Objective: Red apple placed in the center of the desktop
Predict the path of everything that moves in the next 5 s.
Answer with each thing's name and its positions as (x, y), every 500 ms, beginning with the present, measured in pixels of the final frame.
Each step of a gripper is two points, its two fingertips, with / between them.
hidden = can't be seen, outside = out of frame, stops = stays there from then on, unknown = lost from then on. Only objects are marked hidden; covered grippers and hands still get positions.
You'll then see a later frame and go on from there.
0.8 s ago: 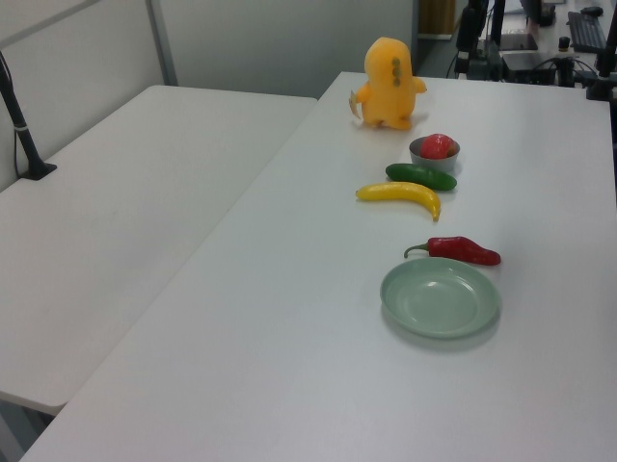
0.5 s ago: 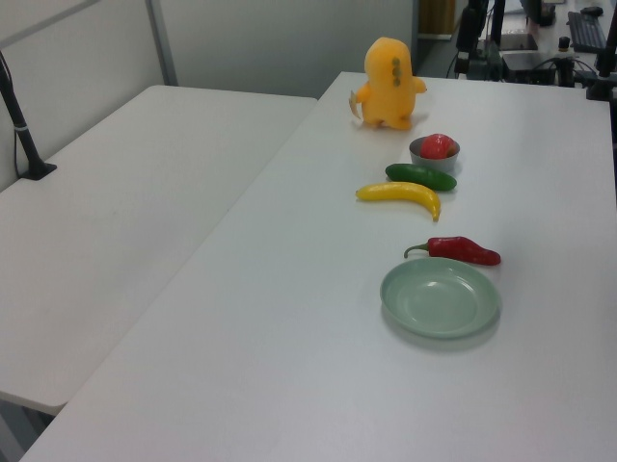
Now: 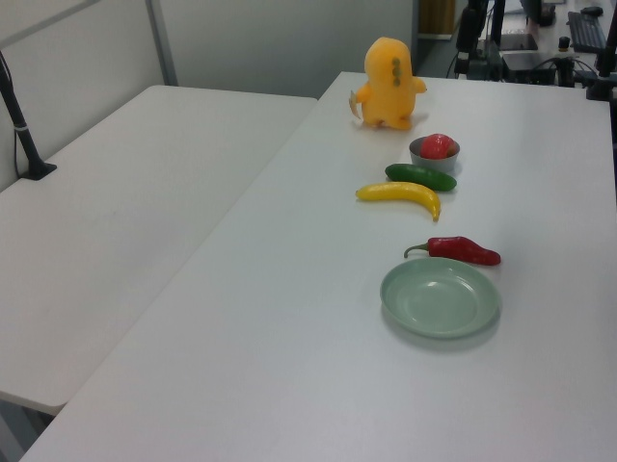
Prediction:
red apple: (437, 150) (437, 150) (437, 150) (437, 150) (437, 150) (437, 150) (437, 150) (436, 150) (436, 149) (435, 138) (457, 121)
gripper: (469, 60)/(461, 73) (467, 68)/(460, 82) (450, 72)/(442, 88) (456, 77)/(447, 94) (456, 104)/(445, 122) (455, 124)/(447, 144) (449, 129)/(443, 150) (445, 139)/(439, 157) (444, 140)/(439, 156) (443, 129)/(438, 145) (460, 101)/(455, 116)

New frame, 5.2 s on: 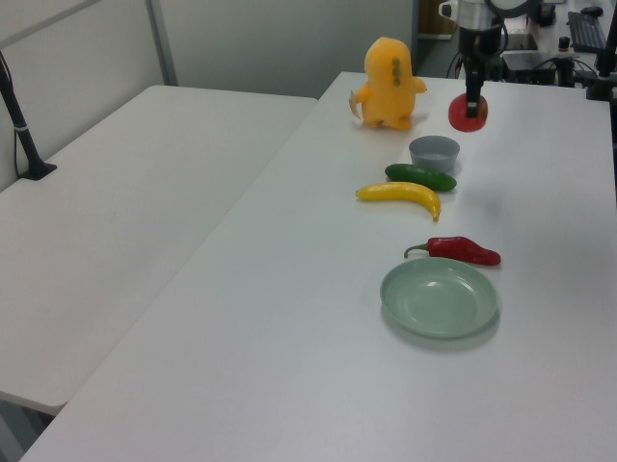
red apple: (468, 113) (494, 149) (483, 190) (478, 202) (477, 205) (470, 204) stops
gripper: (474, 101)/(471, 116) (499, 138)/(500, 149) (489, 181)/(481, 190) (484, 194)/(473, 205) (483, 194)/(473, 205) (483, 194)/(469, 208) (478, 188)/(464, 202) (475, 151)/(460, 165) (484, 89)/(469, 100) (503, 49)/(488, 58) (522, 40)/(509, 49)

